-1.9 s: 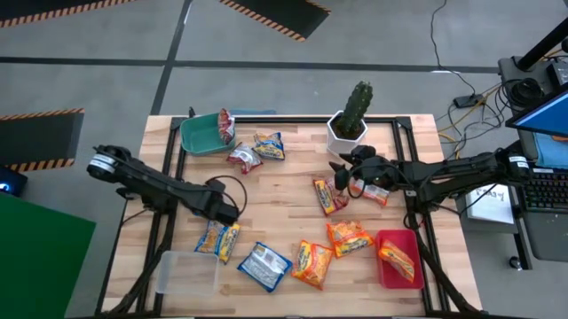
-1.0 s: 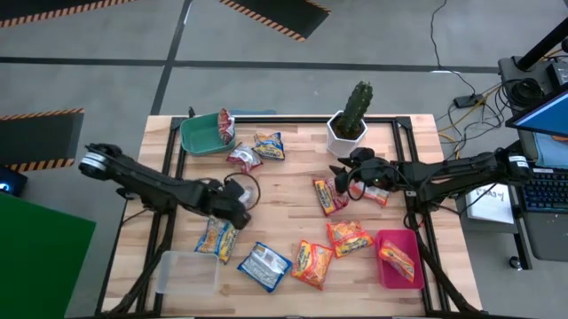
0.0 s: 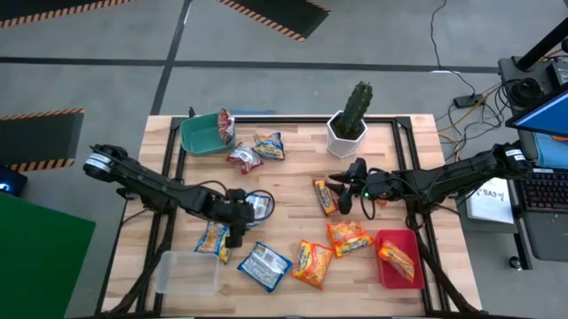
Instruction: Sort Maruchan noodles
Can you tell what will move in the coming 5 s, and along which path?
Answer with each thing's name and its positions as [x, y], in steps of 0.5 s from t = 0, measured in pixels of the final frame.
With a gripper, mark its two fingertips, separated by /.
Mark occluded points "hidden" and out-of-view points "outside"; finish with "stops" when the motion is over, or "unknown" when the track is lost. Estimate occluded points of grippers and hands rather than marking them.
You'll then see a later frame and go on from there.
blue and yellow noodle packet: [255, 210] [254, 209] [254, 211] [256, 214] [259, 217] [259, 218] [261, 220] [274, 215] [282, 210] [286, 207] [286, 207]
robot's left gripper: [250, 218]/[249, 228] [248, 214]/[248, 227] [250, 220]/[250, 227] [254, 219]/[254, 219] [258, 216]/[258, 216] [261, 216]/[261, 216] [264, 216]/[264, 217] [263, 203]/[262, 216] [268, 204]/[268, 220] [278, 199]/[279, 215] [278, 201]/[280, 212]
robot's right gripper: [325, 184]/[328, 178] [325, 184]/[328, 179] [319, 188]/[322, 182] [301, 194]/[304, 186] [275, 219]/[275, 203] [266, 222]/[265, 208] [267, 219]/[267, 218] [281, 214]/[281, 213] [287, 207]/[287, 206] stops

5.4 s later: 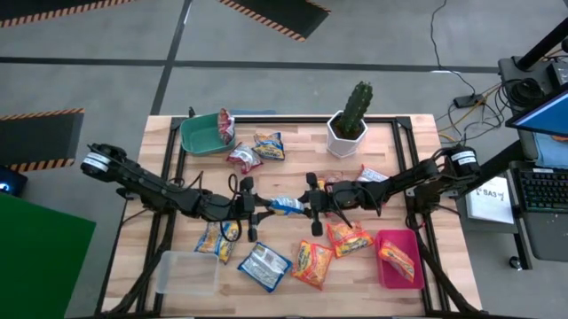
blue and yellow noodle packet: [286, 206] [282, 209] [268, 246] [269, 243] [270, 241] [271, 239] [271, 239] [272, 238] [265, 226] [243, 200] [222, 174]
robot's left gripper: [279, 205]/[279, 209] [275, 211]/[275, 213] [257, 224]/[257, 227] [253, 226]/[253, 229] [262, 215]/[264, 227] [265, 214]/[268, 227] [270, 221]/[272, 234] [271, 227]/[271, 228] [267, 214]/[267, 214] [255, 193]/[255, 194] [222, 163]/[222, 163]
robot's right gripper: [286, 209]/[286, 206] [290, 212]/[289, 199] [304, 200]/[304, 186] [306, 198]/[306, 183] [306, 198]/[306, 183] [305, 197]/[306, 182] [306, 198]/[306, 183] [306, 198]/[307, 184] [310, 201]/[311, 187] [322, 200]/[323, 187] [325, 201]/[326, 188]

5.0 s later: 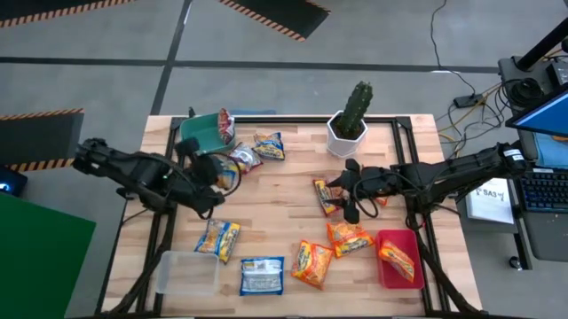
blue and yellow noodle packet: [222, 174] [197, 225] [185, 261] [179, 266] [173, 271] [168, 276] [170, 272] stops
robot's left gripper: [222, 163]/[222, 163] [206, 212]/[206, 212] [189, 250]/[189, 250] [174, 260]/[174, 260] [174, 261]/[175, 261] [170, 268]/[170, 268] [174, 259]/[175, 262] [180, 250]/[181, 260] [231, 216]/[232, 222] [238, 190]/[239, 193] [209, 152]/[211, 154]
robot's right gripper: [325, 201]/[326, 188] [329, 202]/[330, 189] [329, 202]/[331, 190] [329, 202]/[330, 189] [329, 202]/[330, 189] [328, 202]/[330, 189] [328, 202]/[330, 189] [327, 202]/[329, 189] [322, 201]/[324, 188] [305, 197]/[309, 185] [277, 181]/[283, 169]

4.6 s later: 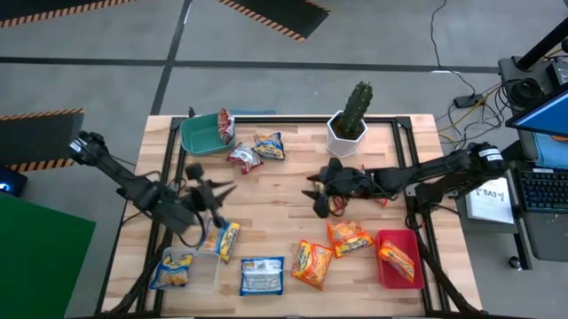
robot's left gripper: [234, 181]/[236, 183] [205, 149]/[206, 151] [193, 143]/[195, 145] [189, 140]/[191, 142] stops
robot's right gripper: [301, 191]/[306, 180] [270, 178]/[275, 166] [247, 165]/[253, 155] [240, 166]/[247, 156] [243, 170]/[249, 161] [244, 167]/[245, 167] [228, 160]/[228, 160] [230, 160]/[231, 159] [236, 171]/[242, 157] [243, 167]/[249, 158] [244, 163]/[244, 162]

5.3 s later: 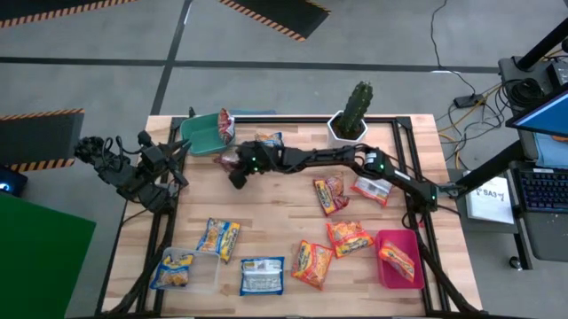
dark red noodle packet: [231, 159] [221, 134] [219, 123] [215, 121] [215, 124] [212, 132] [208, 141] [205, 146] stops
robot's left gripper: [189, 140]/[191, 142] [189, 140]/[191, 142] [189, 140]/[191, 142] [188, 139]/[190, 141] [188, 139]/[190, 141] [188, 139]/[190, 141] [188, 139]/[190, 141] [189, 139]/[190, 141] [190, 140]/[191, 142] [200, 150]/[202, 152] [206, 153]/[207, 155]
robot's right gripper: [232, 163]/[233, 163] [223, 136]/[224, 135] [225, 120]/[226, 120] [216, 120]/[217, 120] [219, 125]/[220, 125] [219, 125]/[223, 124] [214, 128]/[218, 127] [208, 142]/[208, 140] [210, 166]/[208, 164] [231, 178]/[230, 174] [255, 177]/[254, 173]

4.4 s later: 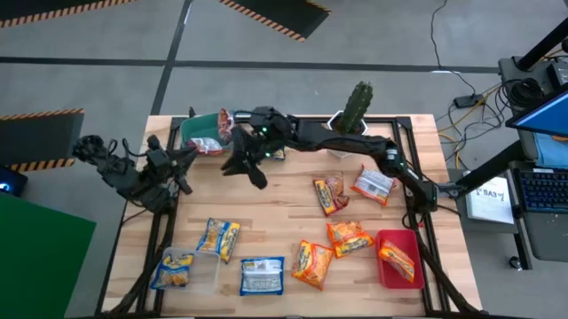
robot's left gripper: [198, 148]/[200, 150] [205, 152]/[206, 154] [205, 153]/[207, 154] [200, 141]/[202, 143] [217, 138]/[219, 139] [230, 150]/[231, 151] [214, 147]/[218, 153] [209, 142]/[212, 153] [212, 147]/[215, 158] [211, 150]/[214, 158] [212, 153]/[212, 154]
robot's right gripper: [225, 174]/[224, 171] [249, 176]/[248, 173] [286, 178]/[285, 174] [315, 177]/[315, 173] [320, 177]/[320, 173] [321, 179]/[320, 175] stops

